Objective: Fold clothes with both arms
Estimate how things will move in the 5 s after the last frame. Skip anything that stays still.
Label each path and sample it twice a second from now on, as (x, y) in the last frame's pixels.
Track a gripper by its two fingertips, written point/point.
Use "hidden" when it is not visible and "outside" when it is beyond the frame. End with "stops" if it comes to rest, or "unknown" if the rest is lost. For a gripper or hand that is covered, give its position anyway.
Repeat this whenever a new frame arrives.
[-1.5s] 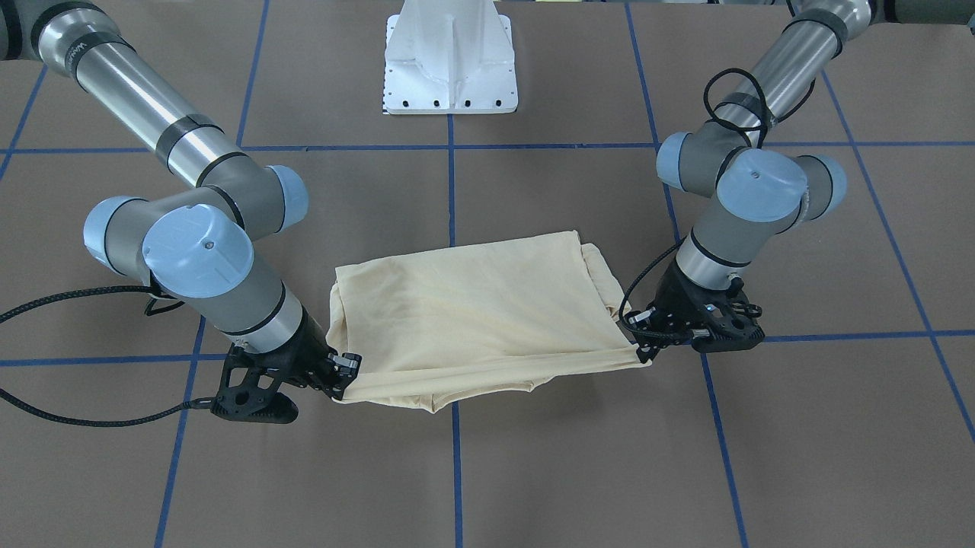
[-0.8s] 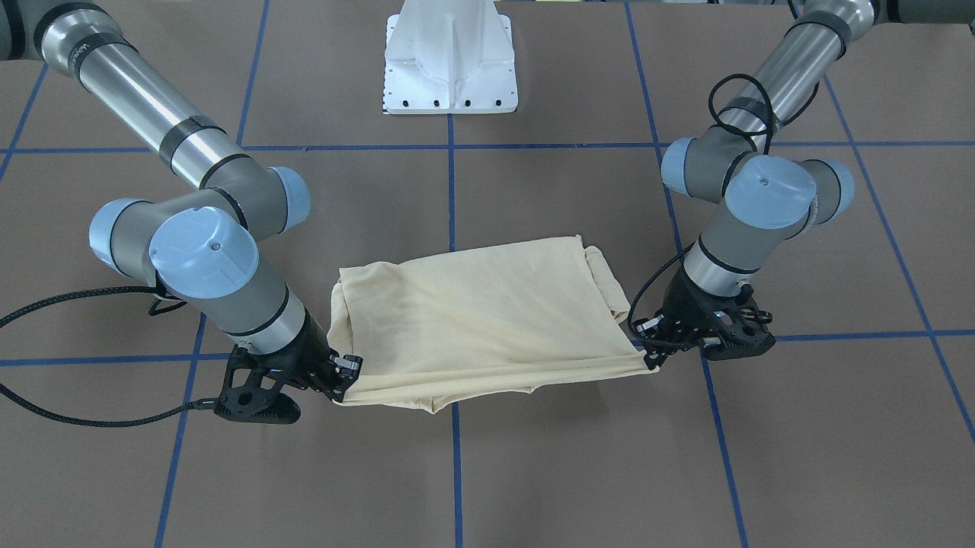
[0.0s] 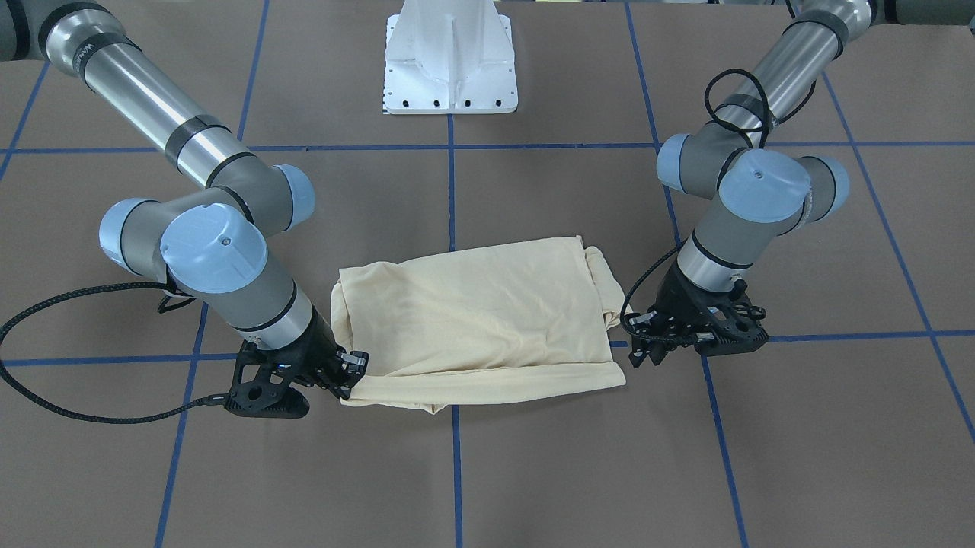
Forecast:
cream folded shirt: (475, 326) (473, 328) (472, 329) (471, 330) (471, 330) (470, 329) (466, 322) (434, 283) (394, 234) (379, 208) (370, 190)
robot's left gripper: (662, 357)/(624, 360) (669, 350)/(618, 353) (667, 334)/(616, 335) (667, 331)/(615, 331) (661, 327)/(609, 326) (658, 324)/(607, 323) (658, 322)/(606, 321) (657, 319)/(606, 317) (662, 317)/(612, 316) (658, 314)/(608, 313) (592, 256)/(546, 253)
robot's right gripper: (358, 393)/(335, 393) (366, 380)/(310, 382) (362, 323)/(309, 327) (362, 285)/(314, 287) (369, 279)/(327, 280) (355, 281)/(349, 282) (348, 267)/(348, 267) (315, 201)/(315, 201) (327, 122)/(326, 122) (324, 78)/(324, 78) (340, 117)/(308, 113)

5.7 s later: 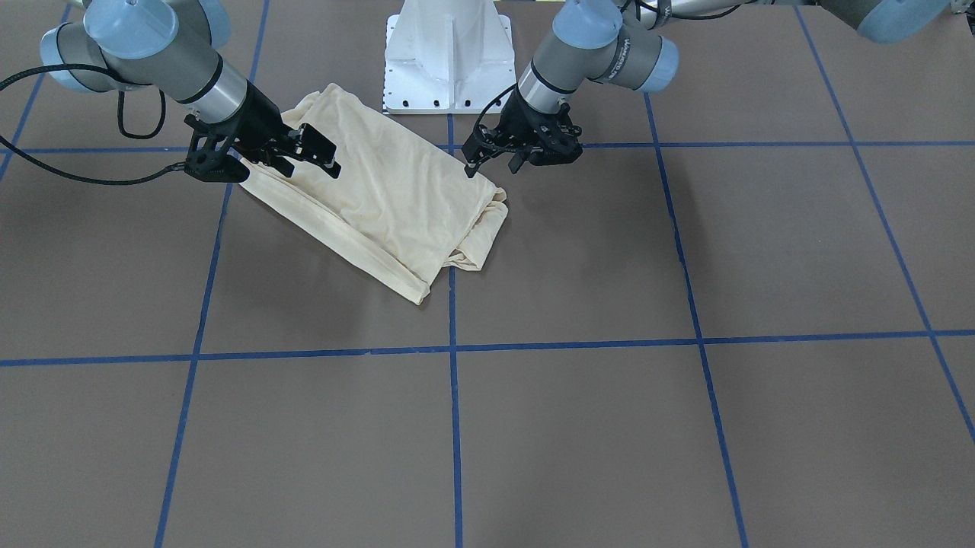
cream folded shirt: (370, 190) (370, 190) (370, 190) (370, 190) (370, 190) (370, 190) (380, 203) (392, 217) (404, 233) (417, 259) (430, 285)
robot's left gripper: (509, 172)/(469, 175) (510, 175)/(470, 181) (506, 179)/(469, 186) (503, 184)/(469, 191) (504, 189)/(474, 195) (492, 193)/(483, 195) (486, 203)/(485, 204) (487, 247)/(486, 247) (502, 282)/(501, 282) (502, 335)/(501, 335) (511, 381)/(509, 381)
robot's right gripper: (336, 174)/(293, 173) (337, 180)/(294, 179) (335, 183)/(292, 182) (334, 184)/(292, 183) (333, 186)/(291, 185) (332, 188)/(289, 186) (331, 189)/(288, 187) stops

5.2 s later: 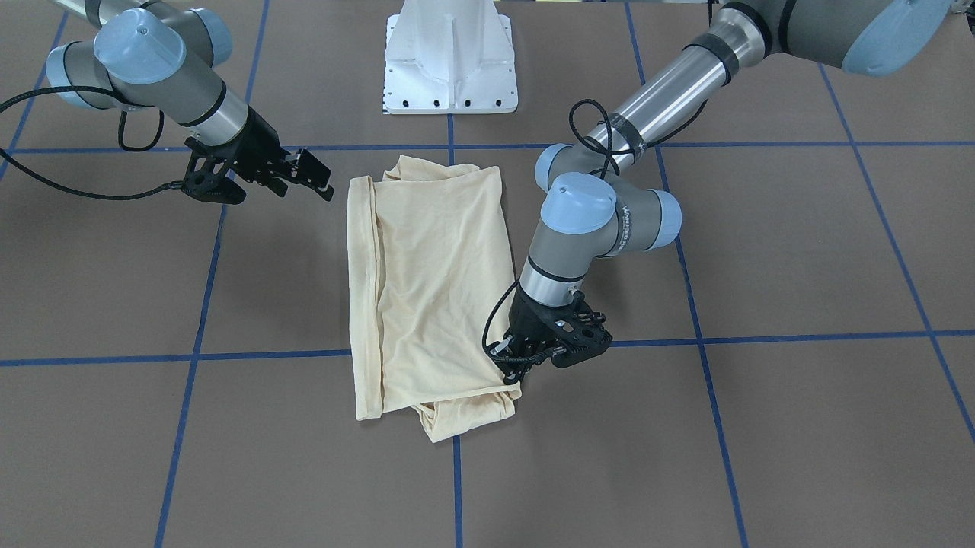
robot's left gripper: (511, 385)/(509, 385) (523, 381)/(493, 388) (563, 332)/(517, 338) (560, 245)/(520, 248) (518, 187)/(483, 192) (504, 172)/(470, 178) (499, 173)/(470, 178) (484, 178)/(482, 178) stops
robot's right gripper: (329, 197)/(286, 194) (330, 202)/(287, 199) (343, 202)/(300, 201) (357, 199)/(313, 200) (359, 198)/(315, 198) (358, 198)/(314, 199) (356, 200)/(312, 200) (355, 201)/(311, 201) (357, 198)/(314, 198) (382, 195)/(338, 185) (400, 180)/(357, 167)

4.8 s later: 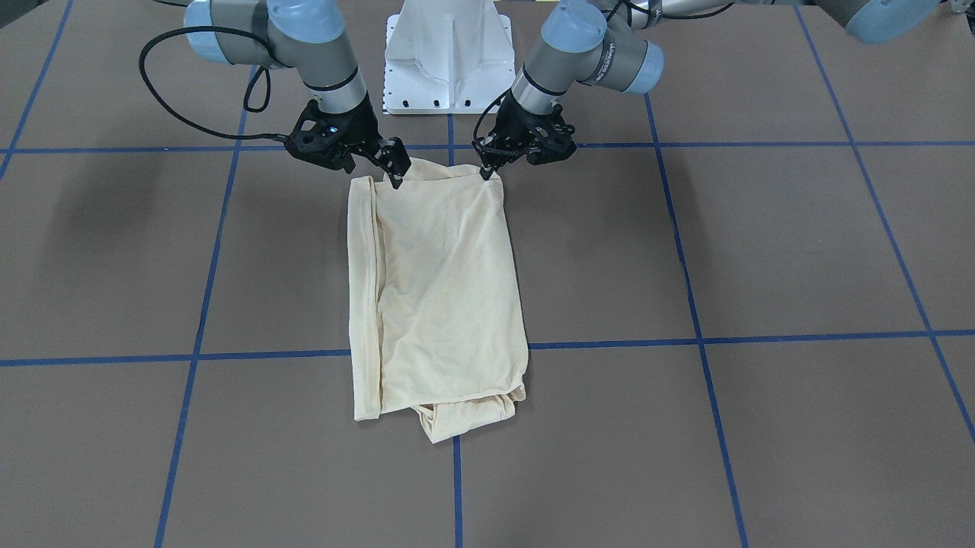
robot's right gripper: (394, 188)/(351, 175) (397, 180)/(354, 167) (391, 188)/(349, 173) (396, 190)/(354, 176) (399, 189)/(361, 176) (393, 189)/(371, 182) (385, 185)/(385, 185) (384, 186)/(384, 186) (392, 191)/(374, 185) (402, 192)/(361, 178) (406, 197)/(364, 182)

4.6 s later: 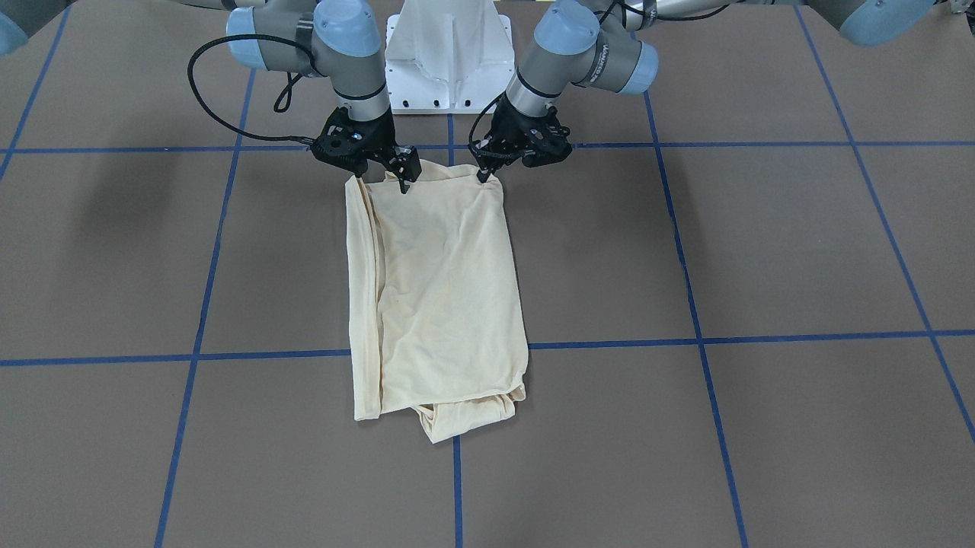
cream folded shirt: (436, 295) (436, 295) (436, 295) (436, 295) (436, 295) (436, 295) (436, 295) (436, 295) (436, 295) (433, 279) (432, 263)
robot's left gripper: (482, 180)/(481, 180) (482, 180)/(481, 180) (482, 180)/(481, 180) (482, 180)/(481, 180) (482, 181)/(481, 181) (483, 181)/(482, 181) (483, 182)/(482, 182) (483, 182)/(482, 182) (480, 176)/(479, 176) (472, 150)/(471, 150) (468, 134)/(467, 134)
robot's right gripper: (402, 193)/(361, 178) (407, 197)/(365, 183) (406, 198)/(365, 183) (404, 198)/(367, 185) (401, 199)/(370, 187) (398, 198)/(374, 189) (397, 198)/(375, 190) (387, 193)/(385, 192) (385, 181)/(383, 181) (383, 166)/(382, 165) (380, 152)/(379, 152)

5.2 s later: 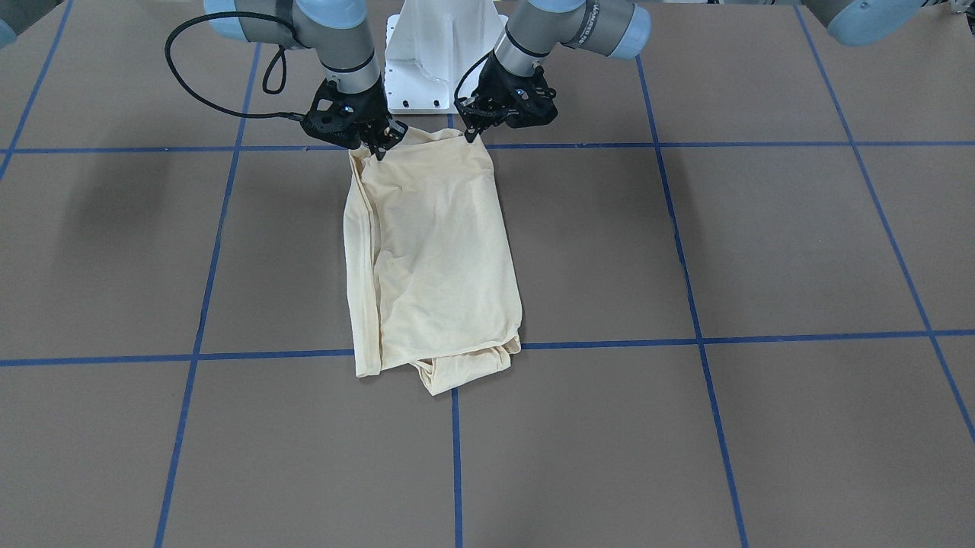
cream folded shirt: (431, 259) (433, 279) (434, 294) (435, 307) (436, 320) (438, 326) (440, 330) stops
robot's left gripper: (469, 139)/(468, 140) (491, 189)/(490, 189) (495, 274)/(494, 274) (511, 318)/(510, 318) (503, 337)/(502, 337) (517, 354)/(516, 354) (529, 362)/(527, 363) (529, 363)/(527, 363) (545, 355)/(511, 360) (600, 336)/(550, 339) (620, 332)/(571, 335)
robot's right gripper: (379, 157)/(378, 157) (377, 192)/(376, 191) (387, 269)/(385, 269) (388, 340)/(386, 339) (391, 354)/(389, 354) (401, 355)/(400, 355) (403, 363)/(401, 362) (405, 373)/(403, 373) (430, 373)/(393, 370) (459, 337)/(400, 335) (466, 319)/(411, 323)

